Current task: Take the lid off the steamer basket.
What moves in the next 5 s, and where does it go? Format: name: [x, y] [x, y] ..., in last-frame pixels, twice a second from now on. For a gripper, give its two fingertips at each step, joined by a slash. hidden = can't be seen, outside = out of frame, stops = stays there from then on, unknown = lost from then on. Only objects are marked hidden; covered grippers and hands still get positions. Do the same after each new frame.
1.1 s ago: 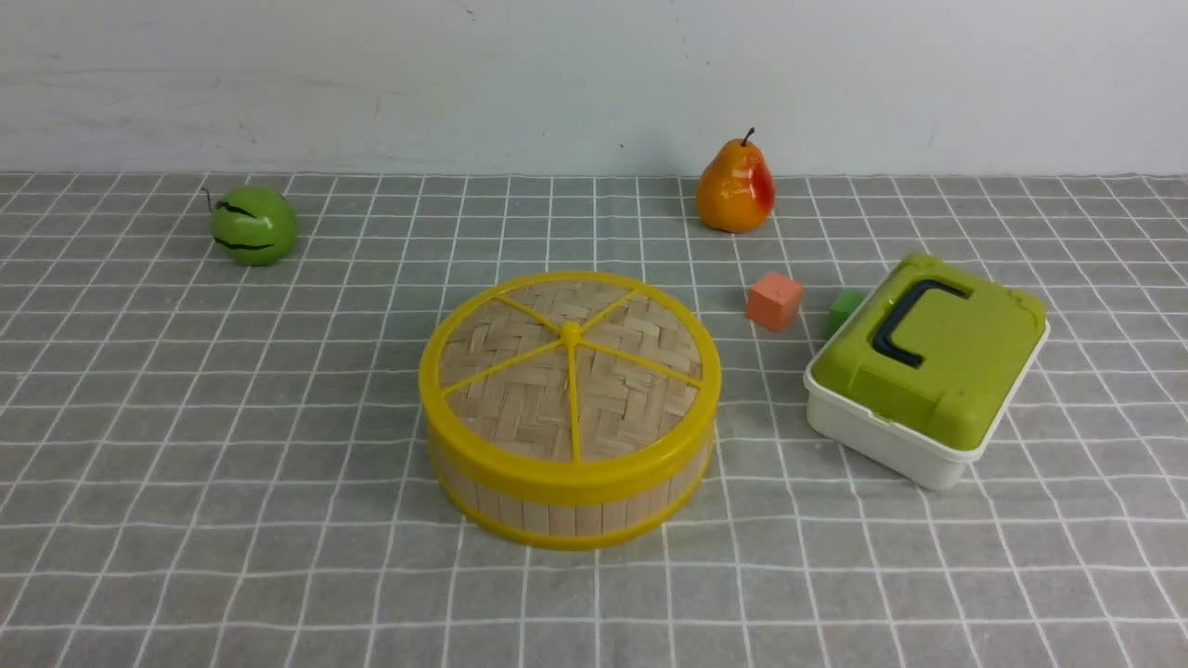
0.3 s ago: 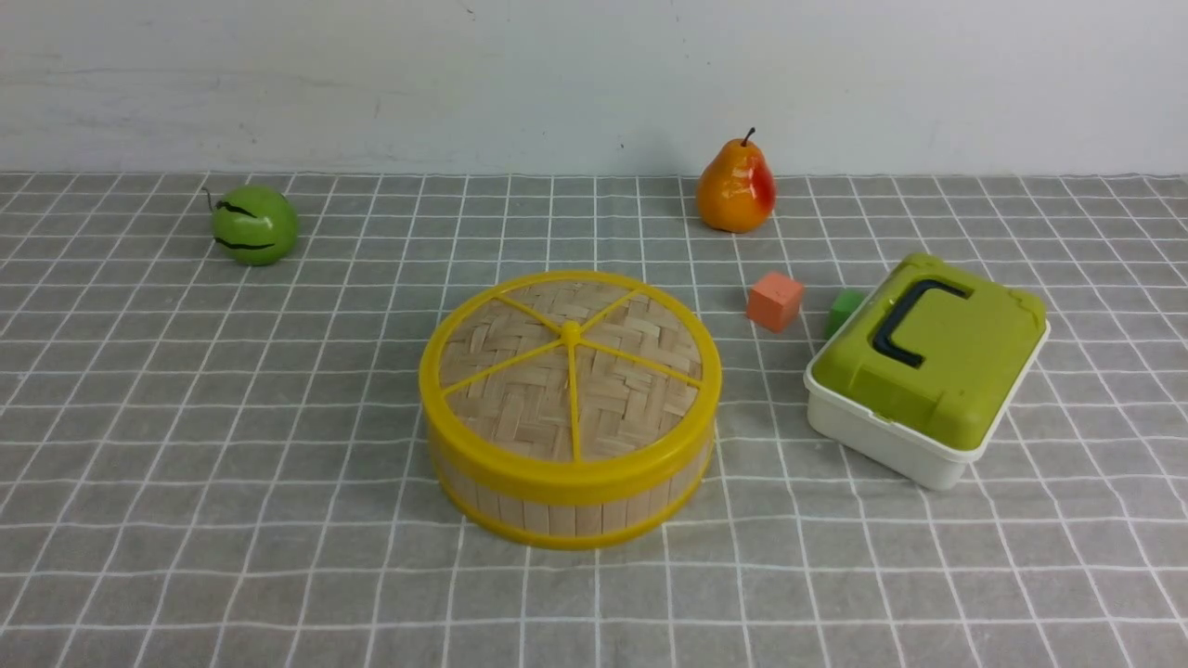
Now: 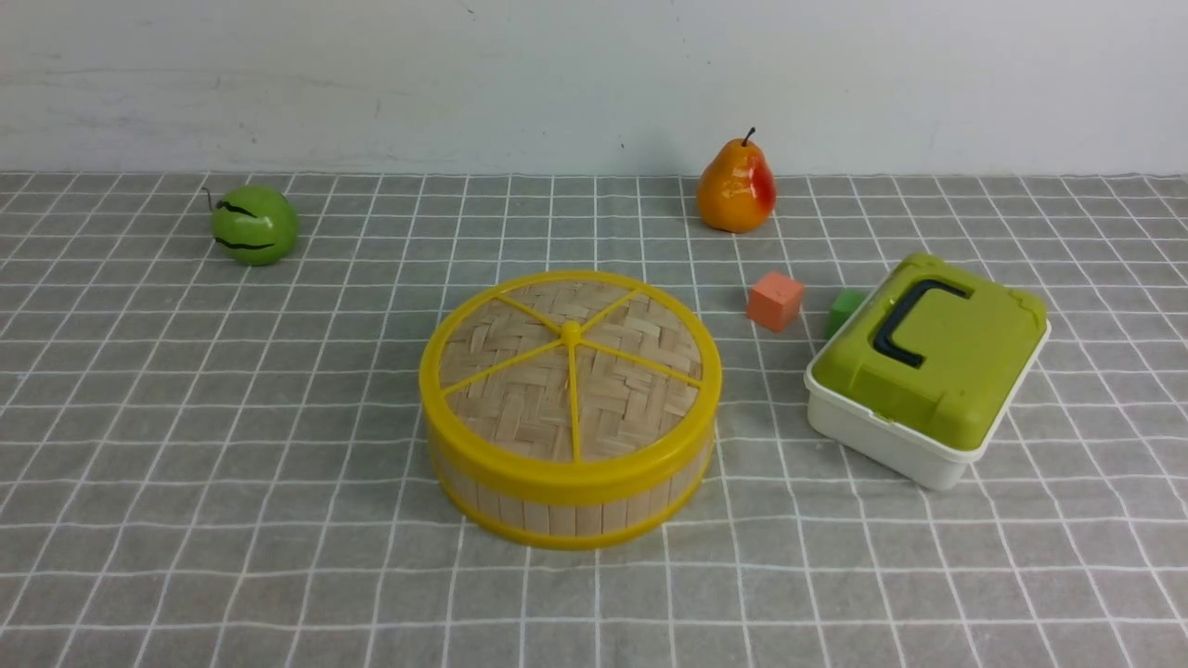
yellow-rimmed woven steamer lid: [570, 379] [570, 379] [570, 379] [570, 379] [570, 379] [570, 379] [570, 379] [565, 371] [526, 311] [488, 252] [276, 206]
robot's left gripper: outside outside/[5, 589] outside outside [352, 210]/[352, 210] [539, 256]/[539, 256] [561, 290]/[602, 314] [549, 334]/[582, 353] [558, 337]/[572, 345] [529, 250]/[545, 257] [231, 84]/[253, 91]

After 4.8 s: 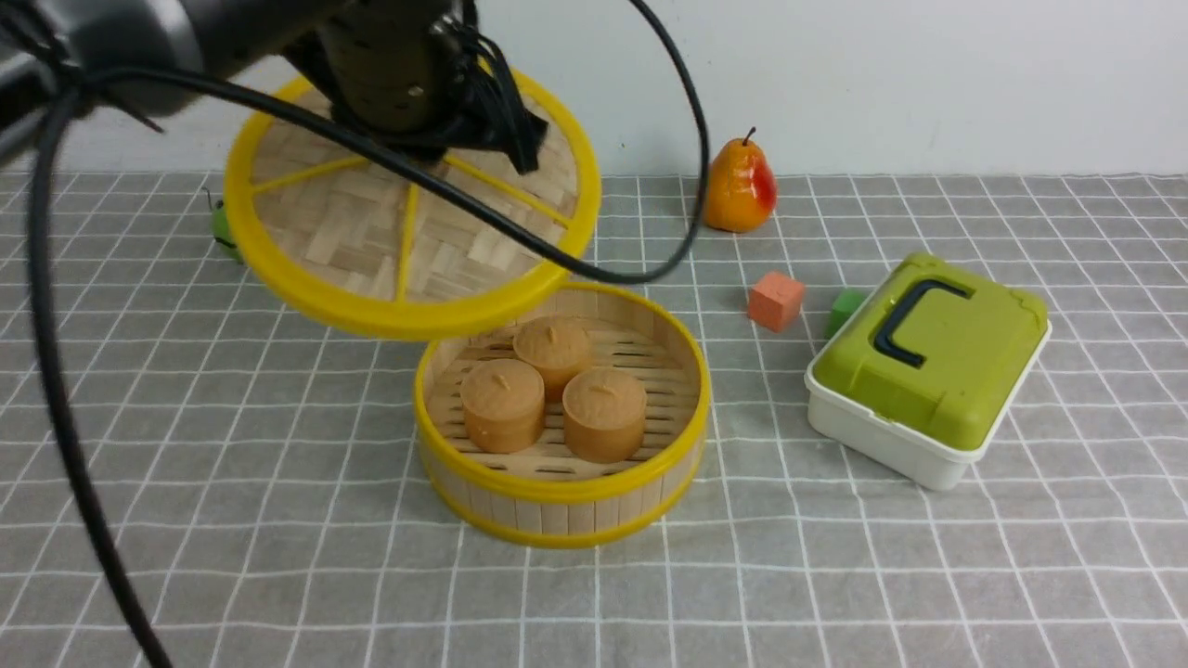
yellow-rimmed woven steamer lid: [412, 199] [114, 257] [228, 427] [238, 436] stops
robot's left gripper: [397, 137]/[417, 146] [95, 258]/[117, 259] [212, 395]/[230, 393] [51, 149]/[107, 143] outside outside outside outside stops

